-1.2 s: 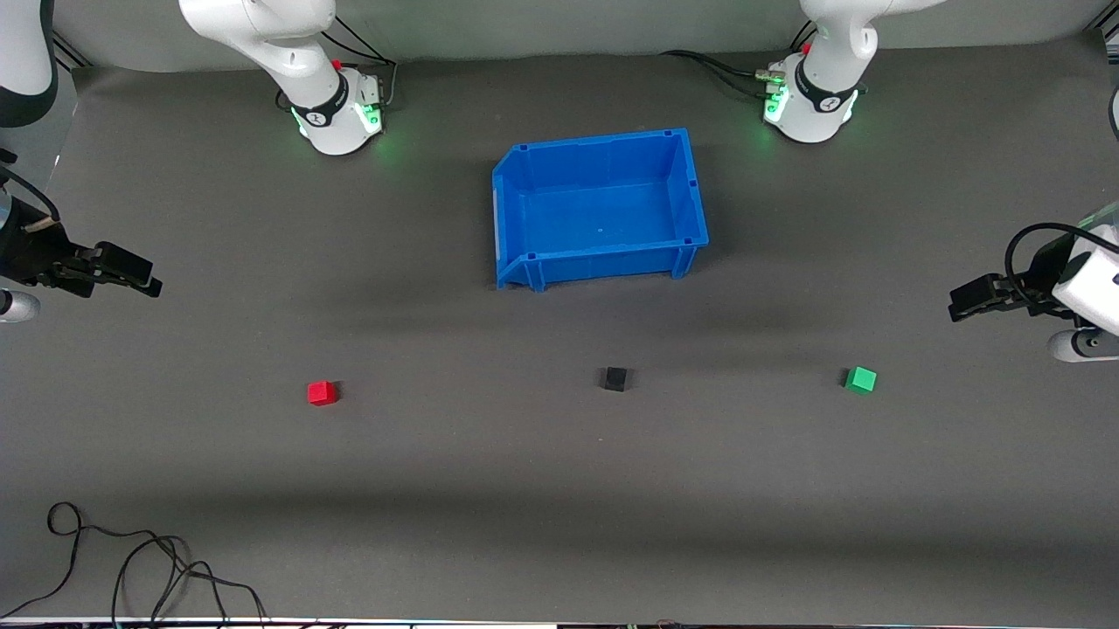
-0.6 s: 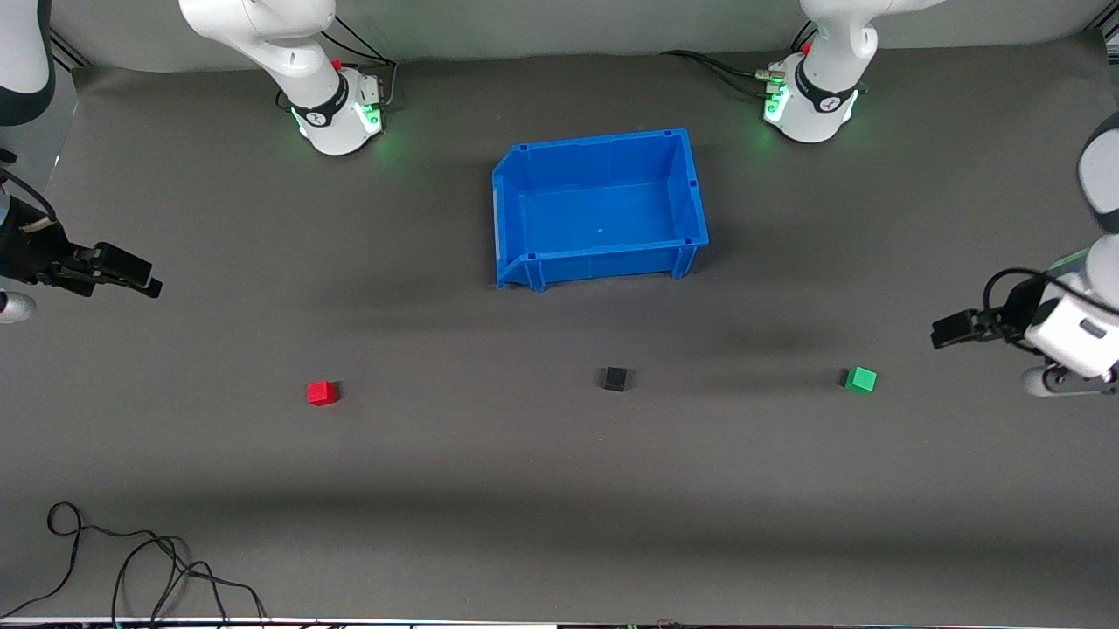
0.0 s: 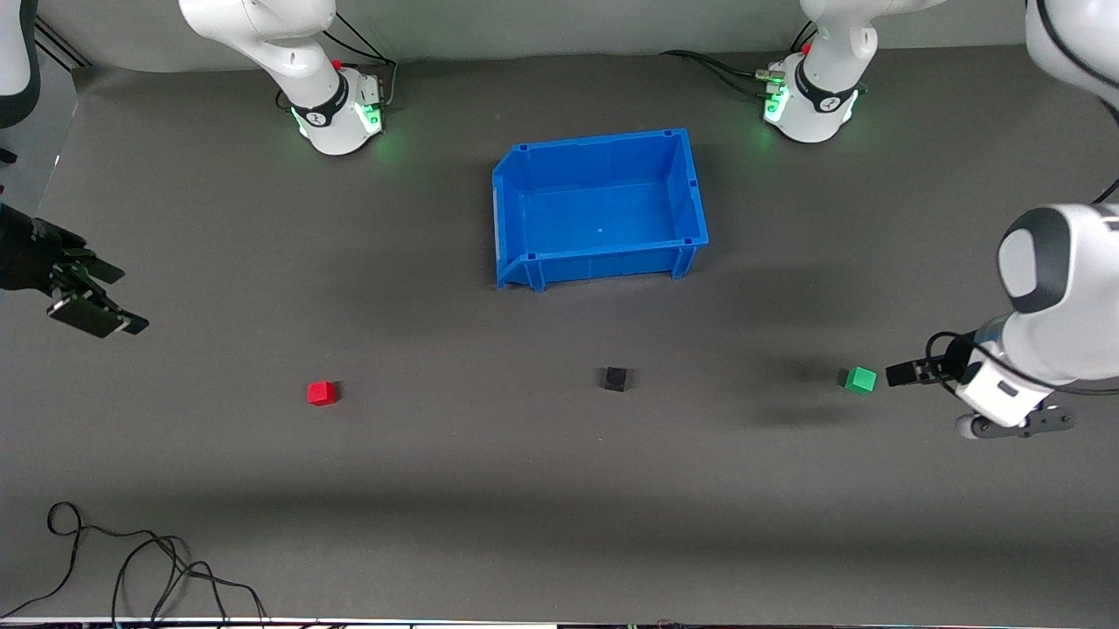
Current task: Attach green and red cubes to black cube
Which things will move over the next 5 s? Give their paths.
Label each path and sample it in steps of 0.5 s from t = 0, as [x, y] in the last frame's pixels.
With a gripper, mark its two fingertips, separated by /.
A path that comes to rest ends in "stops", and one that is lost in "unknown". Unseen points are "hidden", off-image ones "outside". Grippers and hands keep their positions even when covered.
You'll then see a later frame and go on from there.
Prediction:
red cube: [322, 393] [322, 393] [322, 393] [322, 393] [322, 393] [322, 394] [338, 399] [359, 405] [446, 400] [517, 392] [557, 376]
green cube: [860, 379] [860, 379] [860, 379] [860, 379] [860, 379] [860, 379] [853, 389] [843, 401] [767, 400] [674, 392] [654, 398]
robot's left gripper: [891, 380]/[947, 373] [871, 393]/[924, 387] [852, 395]/[900, 390] [842, 386]/[888, 385] [835, 384]/[871, 385] [840, 381]/[872, 382] [849, 383]/[868, 384] [837, 407]/[853, 398] [763, 414]/[771, 396] [670, 403]/[673, 384] [652, 410]/[653, 392]
robot's right gripper: [120, 280]/[143, 326] [168, 293]/[167, 352] [254, 325]/[256, 376] [297, 351]/[299, 395] [309, 369]/[310, 414] [314, 385]/[315, 404] [318, 395]/[319, 414] [350, 397]/[351, 417] [440, 390]/[438, 411] [516, 381]/[511, 401] [554, 367]/[549, 386]

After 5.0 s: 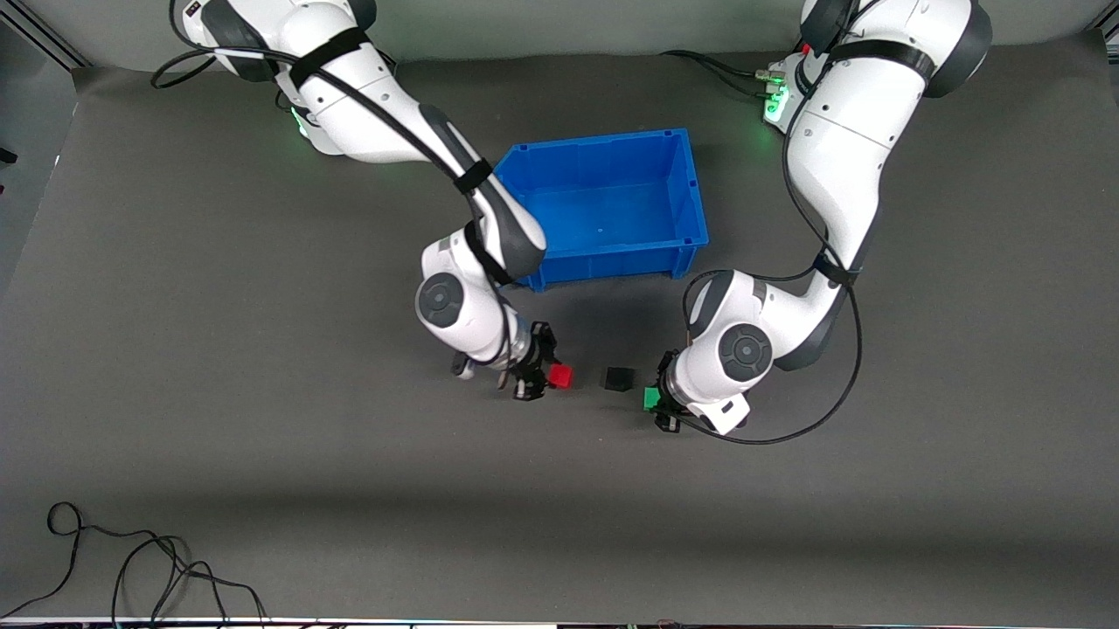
red cube: [558, 376] [573, 368] [580, 373] stops
green cube: [654, 398] [637, 387] [629, 382] stops
robot's left gripper: [652, 410]/[653, 391] [635, 397]/[636, 379] [628, 393]/[629, 375] [623, 390]/[625, 372] [633, 413]/[637, 369] [766, 422]/[787, 374] [875, 393]/[922, 361] [948, 351]/[1015, 342] [971, 318]/[1046, 316] stops
robot's right gripper: [555, 367]/[550, 386] [569, 358]/[565, 376] [576, 364]/[573, 383] [581, 371]/[578, 390] [581, 365]/[576, 408] [513, 362]/[525, 411] [367, 332]/[400, 379] [196, 307]/[246, 338] [78, 292]/[142, 300] [49, 291]/[117, 292] [59, 287]/[127, 287]

